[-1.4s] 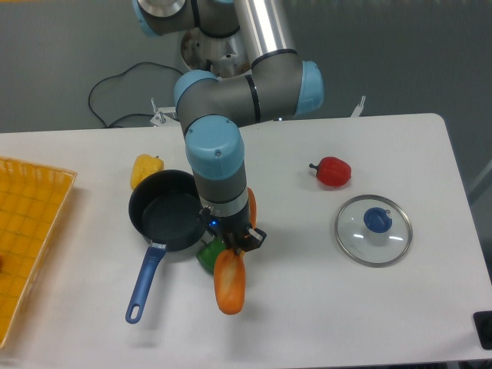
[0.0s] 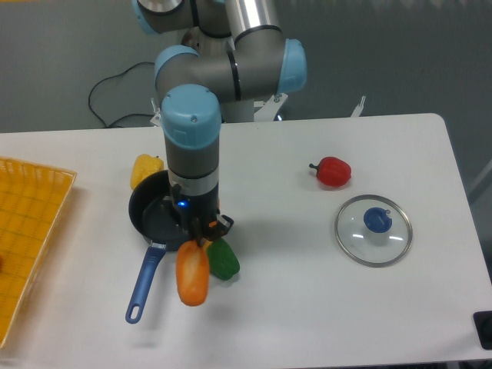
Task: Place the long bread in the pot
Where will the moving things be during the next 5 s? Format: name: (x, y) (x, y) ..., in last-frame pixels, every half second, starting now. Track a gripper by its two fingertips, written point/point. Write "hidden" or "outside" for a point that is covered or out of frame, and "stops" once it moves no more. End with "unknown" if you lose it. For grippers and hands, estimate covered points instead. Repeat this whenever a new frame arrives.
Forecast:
long orange bread: (201, 245) (172, 241) (155, 238) (149, 236) (146, 233) (146, 232) (147, 234) (149, 237) (151, 240) (155, 232) (156, 231)
gripper: (199, 244)/(195, 242) (166, 236)/(162, 234) (154, 239)/(150, 236) (148, 236)/(144, 234) (144, 233)/(140, 230) (145, 232)/(141, 229) (146, 234)/(142, 230) (148, 232)/(143, 227) (164, 240)/(135, 215) (165, 241)/(135, 216) (176, 242)/(143, 218)

